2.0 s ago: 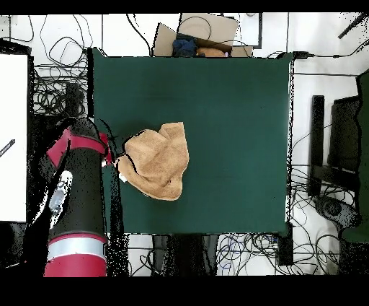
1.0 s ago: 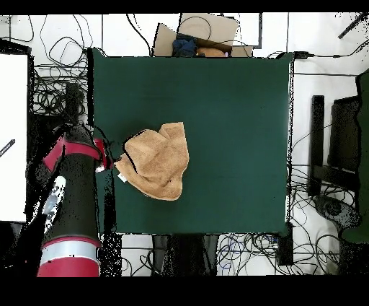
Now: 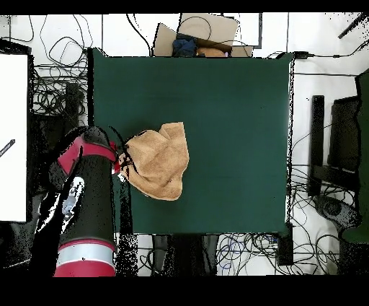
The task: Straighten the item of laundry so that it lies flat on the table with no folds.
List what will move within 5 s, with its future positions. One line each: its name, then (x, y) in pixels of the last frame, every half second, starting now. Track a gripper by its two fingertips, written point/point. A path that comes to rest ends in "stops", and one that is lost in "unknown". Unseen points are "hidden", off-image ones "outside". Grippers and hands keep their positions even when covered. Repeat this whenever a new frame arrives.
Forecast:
robot gripper: (129, 148)/(132, 162) (138, 144)/(140, 159) (139, 141)/(141, 156) (137, 140)/(140, 156) (134, 140)/(139, 155) (132, 136)/(137, 151) (128, 132)/(132, 147) (126, 130)/(130, 145) (127, 134)/(132, 149) stops

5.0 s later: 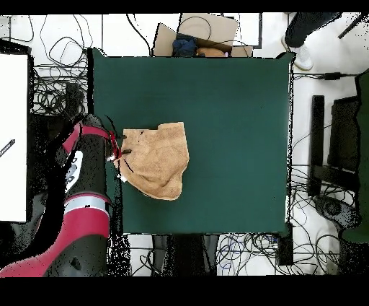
robot gripper: (126, 136)/(131, 151) (126, 136)/(131, 150) (126, 136)/(131, 150) (127, 136)/(132, 150) (127, 135)/(132, 149) (127, 135)/(133, 149) (133, 136)/(137, 150) (138, 145)/(142, 160) (139, 157)/(145, 171) (140, 163)/(148, 176) (144, 168)/(154, 181)

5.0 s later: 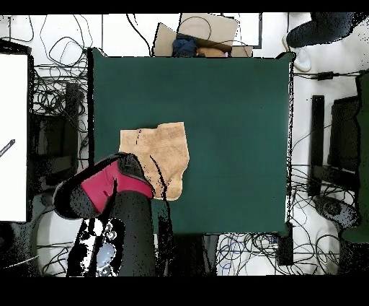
robot gripper: (144, 167)/(153, 181) (150, 172)/(162, 185) (158, 176)/(170, 188) (155, 181)/(169, 193) (155, 190)/(168, 200) (160, 196)/(172, 208) (164, 197)/(174, 210) (165, 196)/(175, 209) (164, 191)/(171, 204) (162, 187)/(168, 200) (162, 185)/(165, 196)

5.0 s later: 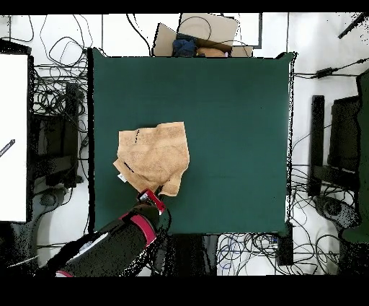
tan towel: (153, 158) (153, 158) (152, 157) (152, 159) (153, 162) (153, 162) (153, 162) (156, 166) (160, 171) (164, 174) (168, 173)
robot gripper: (161, 185)/(165, 195) (163, 186)/(165, 195) (156, 182)/(158, 190) (154, 188)/(155, 195) (158, 195)/(158, 200) (159, 195)/(159, 200) (161, 194)/(162, 199) (168, 199)/(168, 204) (177, 202)/(177, 206) (185, 200)/(185, 204) (193, 196)/(193, 201)

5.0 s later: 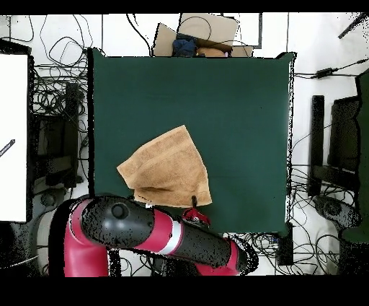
tan towel: (168, 173) (172, 174) (172, 174) (172, 174) (173, 174) (175, 174) (178, 175) (182, 175) (185, 175) (187, 174) (190, 174)
robot gripper: (194, 196)/(194, 200) (201, 196)/(202, 200) (202, 196)/(202, 201) (202, 196)/(203, 200) (204, 195)/(204, 200) (207, 194)/(207, 198) (211, 192)/(212, 196) (216, 189)/(217, 193) (219, 186)/(220, 189) (223, 181)/(223, 185) (225, 177)/(226, 180)

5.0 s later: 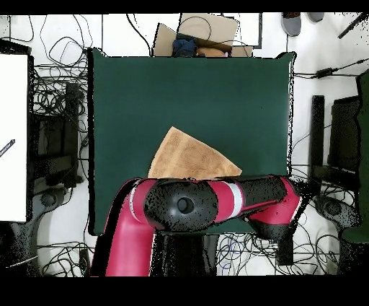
tan towel: (190, 174) (192, 173) (194, 173) (196, 172) (198, 171) (199, 170) (201, 169) stops
robot gripper: (225, 177)/(226, 180) (228, 174)/(228, 177) (229, 170)/(229, 173) (231, 166)/(231, 169) (232, 162)/(232, 165) (234, 158)/(233, 160) (234, 154)/(233, 157) (234, 152)/(233, 155) (234, 151)/(233, 154) (232, 150)/(232, 153) (230, 149)/(230, 152)

